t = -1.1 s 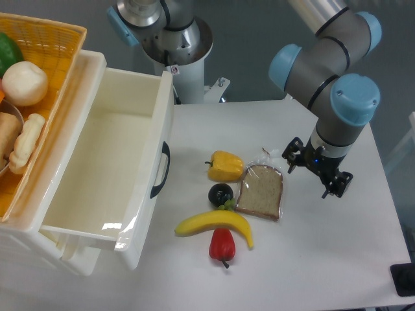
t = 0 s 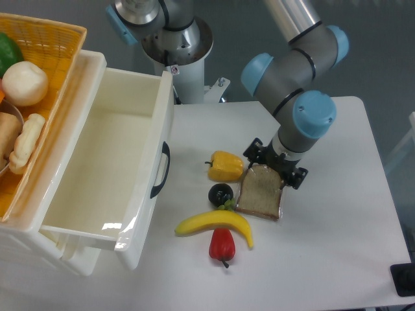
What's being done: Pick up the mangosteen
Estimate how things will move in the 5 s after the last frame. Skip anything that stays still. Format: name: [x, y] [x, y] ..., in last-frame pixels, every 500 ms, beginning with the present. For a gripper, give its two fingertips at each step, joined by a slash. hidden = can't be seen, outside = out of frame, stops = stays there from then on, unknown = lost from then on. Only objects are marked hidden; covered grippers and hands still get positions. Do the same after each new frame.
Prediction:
gripper: [281, 184]/[252, 164] [254, 189]/[224, 171] [246, 196]/[217, 178] [240, 201]/[211, 185] [235, 200]/[211, 188] [228, 198]/[216, 191] [236, 198]/[226, 193] [253, 199]/[240, 193] [243, 199]/[213, 183] [240, 200]/[210, 185] [242, 200]/[216, 187]

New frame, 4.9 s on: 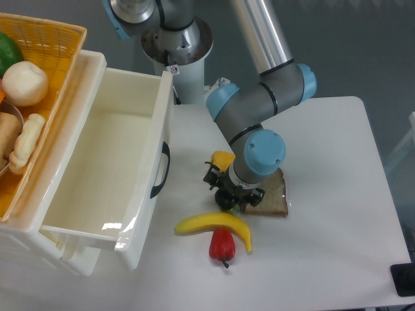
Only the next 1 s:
gripper: [241, 200]/[214, 186] [241, 200]/[218, 189] [237, 198]/[226, 192]

